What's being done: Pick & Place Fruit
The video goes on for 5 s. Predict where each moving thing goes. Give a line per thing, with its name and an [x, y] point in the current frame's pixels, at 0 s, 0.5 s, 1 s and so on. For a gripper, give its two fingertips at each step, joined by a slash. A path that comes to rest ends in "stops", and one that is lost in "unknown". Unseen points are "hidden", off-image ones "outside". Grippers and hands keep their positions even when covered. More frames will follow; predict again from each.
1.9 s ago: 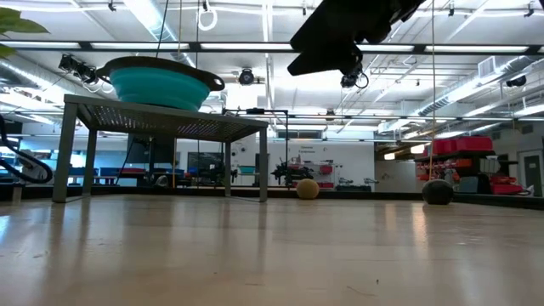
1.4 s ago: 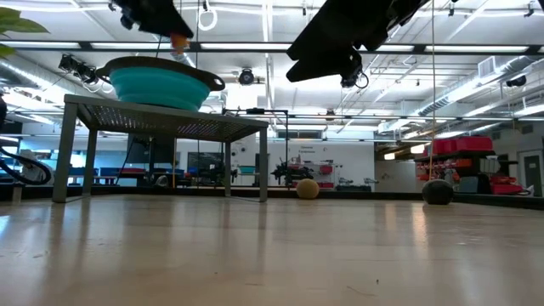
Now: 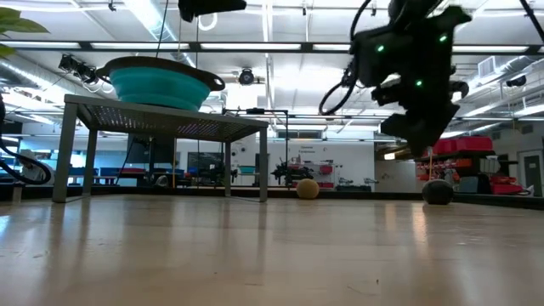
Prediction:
dark avocado: [438, 192] [438, 192] [438, 192] [445, 193] [445, 192] [415, 184] [342, 127] [292, 23] [279, 7] [274, 3] [273, 5]
robot's left gripper: [246, 5]/outside [238, 2]/outside outside outside outside outside outside outside outside/[289, 17] outside/[307, 19] outside/[304, 18]
robot's right gripper: [420, 157]/[432, 145] [418, 172]/[433, 159] [418, 193]/[435, 184] [438, 202]/[454, 192] [445, 204]/[458, 195] [406, 191]/[416, 192] [334, 125]/[332, 140] [282, 6]/[279, 37] outside/[276, 8] outside/[276, 9] outside/[276, 11]

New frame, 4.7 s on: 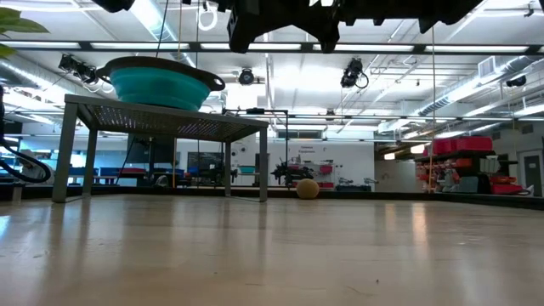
dark avocado: [274, 5] [273, 6] [272, 6] [264, 6] [240, 11] [208, 34] hidden hidden hidden hidden hidden
robot's left gripper: outside/[304, 19] outside/[303, 17] outside/[303, 18] [285, 2]/[294, 26] [247, 11]/[262, 23] [210, 33]/[222, 37] [178, 54]/[194, 54] [184, 50]/[203, 44] [196, 27]/[210, 11] stops
robot's right gripper: outside/[276, 12] outside/[276, 12] outside/[277, 20] outside/[289, 23] [300, 4]/[299, 29] [303, 12]/[302, 38] [304, 16]/[303, 44] [306, 42]/[311, 62] [322, 108]/[338, 103] [306, 133]/[322, 134] [300, 164]/[315, 160]

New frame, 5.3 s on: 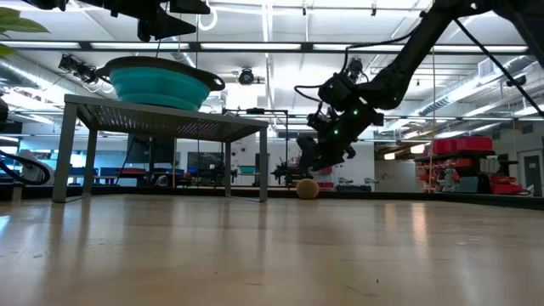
yellow-brown oval fruit: [308, 190] [308, 190] [308, 190] [308, 190] [316, 189] [320, 189] [322, 189] [321, 172] [320, 129] [310, 84] [297, 48]
robot's left gripper: [197, 29]/[210, 13] [197, 29]/[210, 13] [197, 30]/[210, 13] [197, 30]/[210, 13] [197, 31]/[210, 14] [197, 32]/[210, 15] [197, 32]/[210, 16] [199, 29]/[211, 13] [209, 16]/[213, 8] outside/[230, 12] outside/[255, 36]
robot's right gripper: [297, 170]/[312, 169] [294, 175]/[310, 175] [296, 185]/[313, 184] [298, 191]/[312, 186] [300, 198]/[317, 193] [309, 202]/[325, 196] [315, 196]/[328, 192] [318, 196]/[327, 192] [321, 143]/[326, 145] [324, 93]/[320, 107] [292, 17]/[284, 44]

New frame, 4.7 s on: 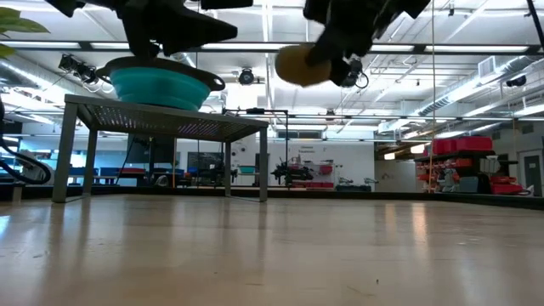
yellow-brown oval fruit: [303, 65] [293, 36] [282, 8] [279, 10] [279, 11] [274, 15] [266, 12] hidden [172, 32] hidden hidden
robot's left gripper: [252, 1]/[236, 31] outside/[268, 33] outside/[271, 21] outside/[272, 16] outside/[273, 16] outside/[272, 20] [267, 0]/[266, 15] outside [180, 13]/[193, 16] [160, 55]/[174, 56] [173, 44]/[189, 37]
robot's right gripper: [308, 66]/[303, 85] [294, 8]/[285, 37] outside/[277, 26] outside/[270, 29] outside/[269, 28] [275, 6]/[267, 38] [292, 9]/[284, 42] [322, 32]/[319, 55] [332, 70]/[328, 87] [326, 65]/[323, 83] [320, 68]/[321, 83]

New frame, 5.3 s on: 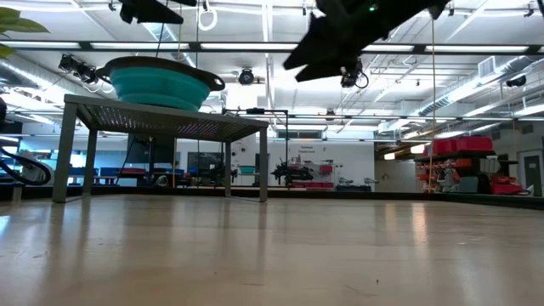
robot's left gripper: [183, 22]/[196, 7] outside outside outside outside outside [125, 0]/[125, 0] outside [114, 0]/[113, 0] [129, 26]/[128, 26] [129, 34]/[126, 32]
robot's right gripper: [286, 69]/[297, 80] [267, 78]/[280, 82] [341, 37]/[342, 47] [390, 45]/[389, 47] [414, 53]/[414, 53] [426, 67]/[426, 67] [435, 62]/[435, 62] [428, 62]/[428, 62] [423, 83]/[423, 83] [420, 86]/[420, 86] [420, 87]/[420, 87]

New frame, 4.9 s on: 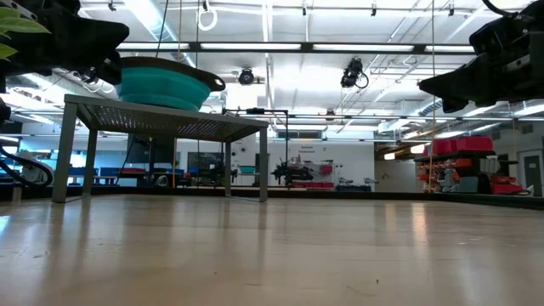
robot's left gripper: [128, 34]/[126, 32] [113, 20]/[109, 17] [135, 42]/[132, 39] stops

